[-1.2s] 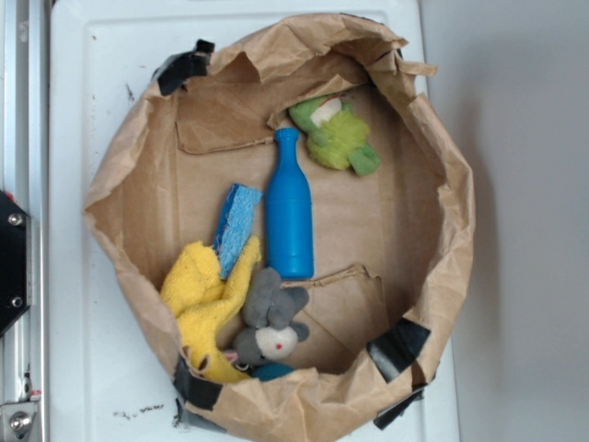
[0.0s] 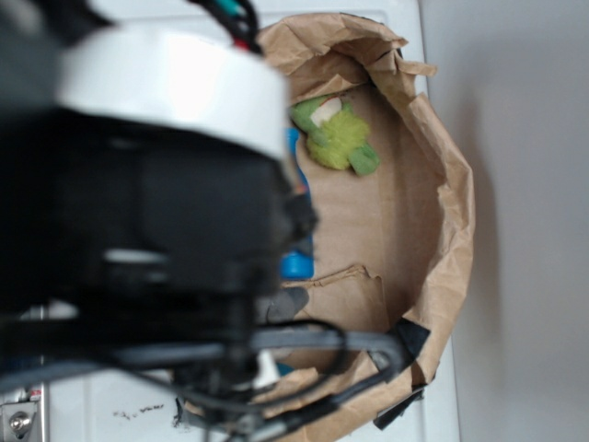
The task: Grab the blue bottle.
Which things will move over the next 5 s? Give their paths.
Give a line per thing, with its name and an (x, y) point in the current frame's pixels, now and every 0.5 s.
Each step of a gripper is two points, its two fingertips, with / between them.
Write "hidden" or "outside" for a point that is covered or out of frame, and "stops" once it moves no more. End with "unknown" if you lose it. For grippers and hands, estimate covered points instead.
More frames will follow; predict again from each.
black robot gripper: (83, 249)/(225, 345) (183, 264)/(333, 341) (218, 239)/(354, 301) (234, 215)/(347, 275) (266, 212)/(365, 260) (277, 209)/(358, 248) (270, 214)/(336, 249) (266, 233)/(330, 262) (265, 244)/(327, 270) (261, 241)/(319, 265) (260, 237)/(314, 256)

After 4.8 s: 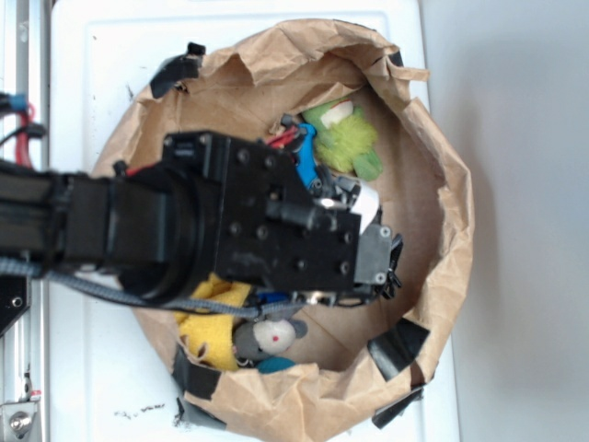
blue plastic bottle: (294, 205) (294, 205) hidden hidden (287, 193) (297, 195) (303, 195) (293, 193) (291, 192) (291, 192) (291, 203)
green plush toy: (343, 138) (347, 137) (356, 132) (363, 128) stops
black robot gripper: (260, 238)/(315, 258) (261, 236)/(312, 255) (262, 236)/(300, 252) (263, 234)/(292, 249) (267, 227)/(300, 242) (271, 197)/(325, 228) (273, 189)/(329, 221) (264, 189)/(317, 214) (262, 191)/(310, 209) (262, 190)/(311, 208) (260, 199)/(312, 221)

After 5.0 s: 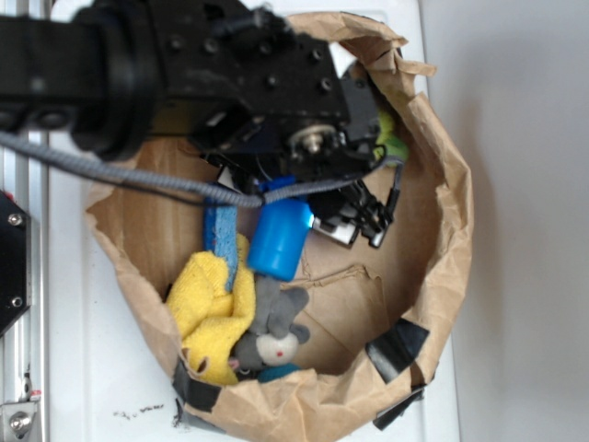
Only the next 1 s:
blue plastic bottle: (291, 203) (295, 216) (295, 209)
black robot gripper: (260, 199)/(312, 221) (263, 204)/(317, 233) (259, 195)/(322, 227)

